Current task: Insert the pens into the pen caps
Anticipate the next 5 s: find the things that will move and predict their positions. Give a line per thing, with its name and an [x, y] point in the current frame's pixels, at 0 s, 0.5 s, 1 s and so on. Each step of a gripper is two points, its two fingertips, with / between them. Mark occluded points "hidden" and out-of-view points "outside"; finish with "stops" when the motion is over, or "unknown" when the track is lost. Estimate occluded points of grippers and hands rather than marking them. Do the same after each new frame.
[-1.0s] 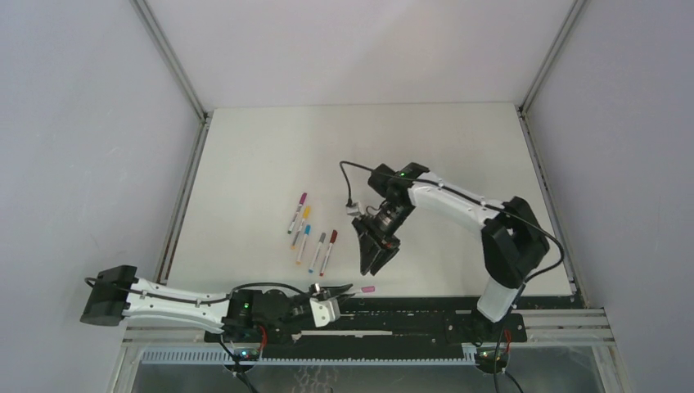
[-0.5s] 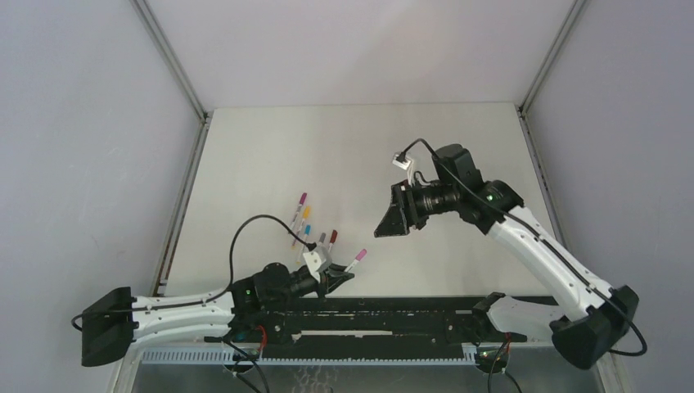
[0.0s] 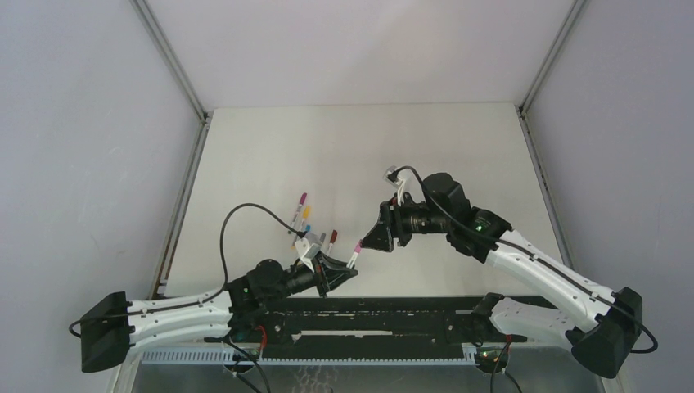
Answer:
white pen with pink cap: [351, 263] [351, 264] [351, 265] [351, 265] [350, 269] [346, 275] [341, 277] [338, 282] [336, 289] [338, 274] [337, 246]
robot's left gripper: [357, 269]/[357, 269] [357, 270]/[357, 270] [357, 272]/[357, 272] [357, 272]/[357, 272] [354, 276]/[354, 276] [350, 280]/[350, 280] [345, 282]/[345, 282] [343, 286]/[343, 286] [340, 293]/[340, 293] [343, 278]/[343, 278] [337, 260]/[337, 260]
robot's right gripper: [361, 243]/[370, 235] [354, 244]/[359, 240] [353, 246]/[354, 245] [354, 247]/[356, 247] [352, 252]/[354, 251] [346, 259]/[348, 259] [342, 263]/[343, 263] [338, 268]/[339, 267] [339, 278]/[340, 277] [345, 265]/[349, 262] [382, 231]/[395, 226]

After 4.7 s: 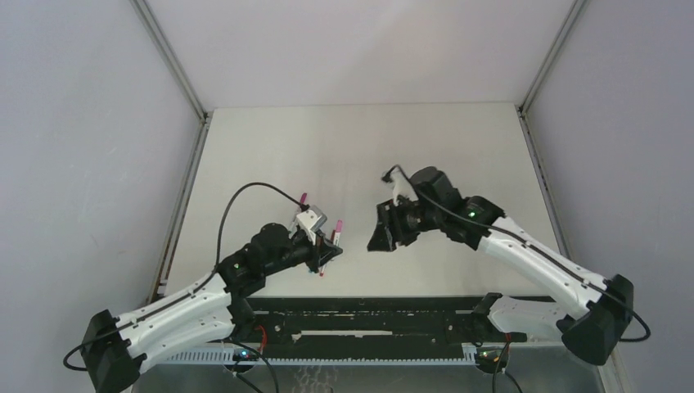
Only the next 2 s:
white pen with pink cap: [334, 241] [341, 252] [345, 258] stops
robot's left gripper: [341, 249]/[341, 249] [340, 258]/[342, 259] [340, 257]/[347, 262] [293, 194]/[316, 195] [212, 206]/[239, 192]
robot's right gripper: [369, 247]/[380, 241] [386, 236]/[400, 232] [387, 231]/[401, 227] [415, 197]/[443, 198] [452, 200]/[483, 208]

